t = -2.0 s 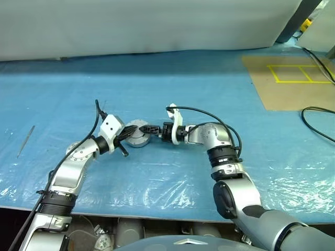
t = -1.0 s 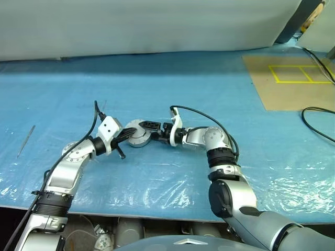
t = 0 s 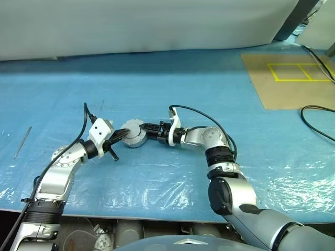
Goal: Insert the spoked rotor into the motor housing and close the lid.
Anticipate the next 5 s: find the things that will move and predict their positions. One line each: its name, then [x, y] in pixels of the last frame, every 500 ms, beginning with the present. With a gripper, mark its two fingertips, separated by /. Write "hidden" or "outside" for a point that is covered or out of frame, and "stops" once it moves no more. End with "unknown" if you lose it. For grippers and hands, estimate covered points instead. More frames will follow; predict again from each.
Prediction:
round grey motor housing with lid: [134, 133] [133, 133] [138, 123] [143, 108] [140, 105] [135, 103] [131, 105] [129, 105] [127, 106] [106, 108] [81, 115]
left gripper: [130, 130]/[129, 129] [130, 129]/[129, 127] [116, 116]/[114, 115] [125, 111]/[124, 115] [130, 109]/[128, 115] [133, 104]/[131, 111] [131, 98]/[130, 105] [129, 95]/[129, 102] [122, 97]/[123, 104] [99, 98]/[102, 105] [75, 106]/[78, 113]
right gripper: [139, 126]/[141, 132] [140, 126]/[141, 132] [145, 117]/[146, 123] [151, 104]/[151, 110] [148, 101]/[148, 107] [145, 100]/[145, 106] [141, 100]/[141, 107] [140, 97]/[141, 106] [144, 90]/[147, 103] [140, 94]/[145, 104] [129, 106]/[139, 106]

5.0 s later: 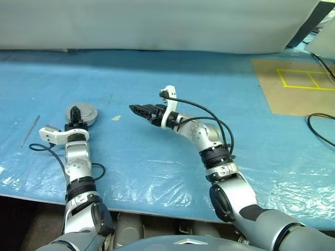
round grey motor housing with lid: [81, 115] [78, 117] [75, 119] stops
left gripper: [75, 106]/[78, 113] [72, 108]/[75, 116] [45, 104]/[40, 120] [114, 98]/[94, 93] [137, 116]/[121, 102] [142, 120]/[127, 106] [141, 120]/[126, 106] [142, 123]/[127, 108] [143, 122]/[129, 106] [145, 121]/[131, 106] [147, 120]/[132, 105]
right gripper: [129, 106]/[139, 106] [130, 108]/[143, 104] [133, 109]/[147, 102] [149, 112]/[161, 100] [163, 115]/[176, 102] [163, 116]/[177, 102] [164, 117]/[177, 103] [163, 117]/[176, 102] [163, 116]/[176, 102] stops

